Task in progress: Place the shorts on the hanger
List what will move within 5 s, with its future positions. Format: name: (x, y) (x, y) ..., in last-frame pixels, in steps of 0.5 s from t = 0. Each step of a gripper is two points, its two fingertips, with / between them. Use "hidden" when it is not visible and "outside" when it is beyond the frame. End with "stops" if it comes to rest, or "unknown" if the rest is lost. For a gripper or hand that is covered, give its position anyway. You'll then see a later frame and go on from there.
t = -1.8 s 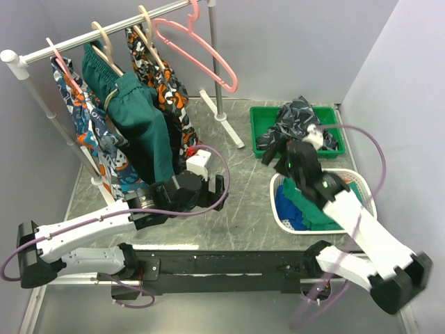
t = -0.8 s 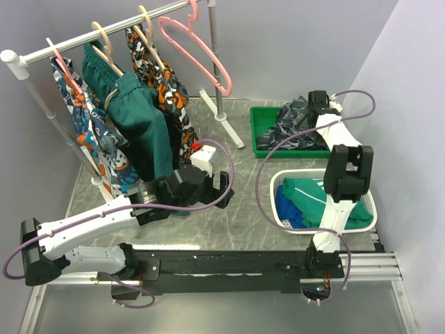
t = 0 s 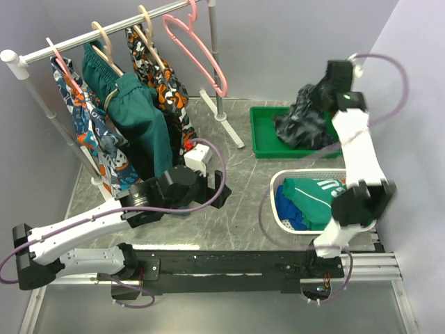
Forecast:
dark patterned shorts: (305, 120) (281, 155) (249, 189) (224, 212) (225, 212) (226, 209) (237, 186) (223, 203) (223, 207) stops
robot's left gripper: (207, 181)/(230, 190) (201, 173)/(224, 182) (189, 174)/(212, 180) (187, 173)/(207, 175) (210, 214)/(229, 220) (208, 207)/(208, 208) (209, 174)/(211, 174) (187, 200)/(192, 200) (205, 178)/(220, 179) (230, 169)/(245, 172) (231, 165)/(244, 168)
robot's right gripper: (311, 95)/(311, 95) (316, 92)/(316, 92) (236, 156)/(236, 156) (208, 197)/(229, 197) (240, 197)/(257, 202) (244, 202)/(246, 203) (265, 139)/(265, 139) (239, 227)/(239, 227) (249, 239)/(249, 239) (251, 237)/(251, 237) (252, 238)/(252, 238)

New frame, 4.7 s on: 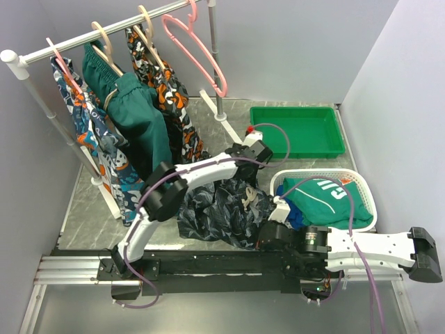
dark patterned shorts: (224, 209) (224, 209) (224, 206) (222, 201) (222, 202) (222, 202) (223, 198) (229, 175) (241, 156) (235, 192) (234, 197)
robot's left gripper: (234, 164)/(248, 168) (232, 167)/(236, 168) (228, 157)/(228, 157) (216, 150)/(216, 150) (215, 154)/(215, 154) (214, 152)/(214, 152) (208, 149)/(208, 149) (194, 130)/(194, 130) (189, 111)/(189, 111) (198, 186)/(198, 186) (198, 193)/(206, 192)
robot's right gripper: (251, 237)/(251, 237) (253, 238)/(253, 238) (253, 236)/(253, 236) (248, 224)/(254, 225) (248, 219)/(265, 222) (245, 211)/(260, 214) (263, 207)/(263, 207) (305, 114)/(305, 114) (307, 96)/(307, 96) (275, 186)/(275, 186) (267, 190)/(268, 190)

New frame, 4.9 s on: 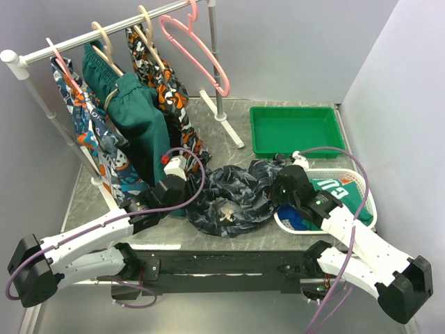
pink plastic hanger: (195, 48) (195, 48) (195, 48) (195, 48) (195, 48) (196, 47) (198, 46) (210, 60) (230, 86) (254, 134) (276, 186)
robot's left gripper: (199, 193)/(205, 192) (194, 189)/(209, 189) (192, 187)/(206, 187) (194, 178)/(209, 180) (194, 178)/(209, 180) (193, 181)/(208, 183) (193, 182)/(208, 184) (192, 182)/(208, 184) (192, 190)/(208, 191) (187, 213)/(204, 214) (185, 205)/(202, 204)
robot's right gripper: (267, 190)/(268, 190) (263, 180)/(273, 183) (246, 117)/(262, 120) (217, 71)/(235, 67) (213, 75)/(220, 72) (216, 70)/(217, 70) (217, 67)/(218, 67) (222, 72)/(224, 72) (245, 103)/(247, 103) (271, 178)/(272, 178) (300, 208)/(302, 207)

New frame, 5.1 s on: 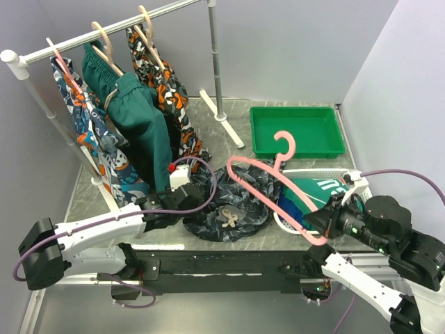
pink plastic hanger: (278, 191) (268, 210) (259, 217) (261, 210) (255, 214) (253, 214) (248, 212) (232, 208) (234, 192) stops
robot's left gripper: (185, 203)/(200, 202) (191, 204)/(198, 204) (196, 205)/(196, 205) (197, 204)/(197, 204) (192, 190)/(192, 190) (190, 190)/(190, 190) (192, 190)/(192, 190) (197, 189)/(197, 189) (202, 188)/(210, 189) (210, 172)/(227, 177) (232, 156)/(251, 168)
robot's right gripper: (303, 214)/(304, 213) (299, 229)/(300, 228) (290, 234)/(291, 233) (290, 224)/(291, 223) (287, 232)/(287, 231) (286, 232)/(287, 231) (280, 230)/(281, 229) (260, 226)/(260, 225) (257, 213)/(258, 213) stops

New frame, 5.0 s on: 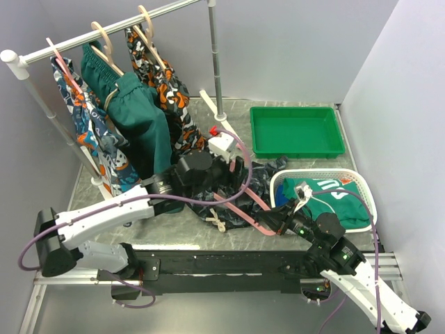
pink plastic hanger: (236, 191) (236, 191) (235, 190) (231, 190) (225, 191) (225, 191) (225, 191) (225, 191) (225, 189) (225, 184) (225, 175)
robot's left gripper: (230, 157)/(249, 169) (243, 152)/(261, 164) (251, 154)/(253, 156) (239, 154)/(243, 156) (230, 154)/(234, 156) (228, 154)/(232, 156) (228, 154)/(232, 156) (228, 154)/(232, 156) (228, 154)/(232, 156) (225, 147)/(229, 148) (219, 137)/(223, 137)
robot's right gripper: (256, 212)/(257, 211) (256, 212)/(257, 211) (256, 210)/(257, 209) (268, 196)/(279, 194) (259, 193)/(267, 194) (250, 192)/(256, 193) (248, 192)/(253, 193) (251, 192)/(256, 192) (249, 195)/(254, 196) (256, 196)/(256, 196) (265, 197)/(265, 197)

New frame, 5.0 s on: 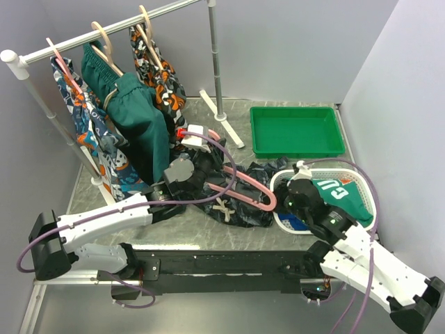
dark patterned shorts: (232, 190) (232, 188) (230, 187) (228, 185) (233, 181) (242, 174) (248, 170) (258, 160) (246, 164) (236, 176) (235, 181)
pink plastic hanger: (225, 175) (226, 173) (226, 172) (225, 171) (230, 164) (235, 149) (241, 145) (252, 137) (243, 136) (235, 151) (239, 160)
robot's left gripper: (219, 137)/(223, 137) (217, 134)/(221, 134) (214, 137)/(218, 137) (214, 138)/(218, 138) (221, 135)/(225, 136) (224, 112)/(228, 111) (242, 114)/(246, 114) (254, 104)/(259, 104) (252, 98)/(257, 98) (247, 116)/(252, 118) (259, 129)/(263, 132)
robot's right gripper: (265, 197)/(265, 197) (273, 195)/(273, 195) (281, 193)/(281, 193) (271, 178)/(271, 178) (257, 162)/(257, 162) (271, 123)/(271, 123) (275, 131)/(275, 131) (294, 109)/(294, 109) (288, 125)/(295, 127) (287, 160)/(306, 152) (283, 192)/(295, 179)

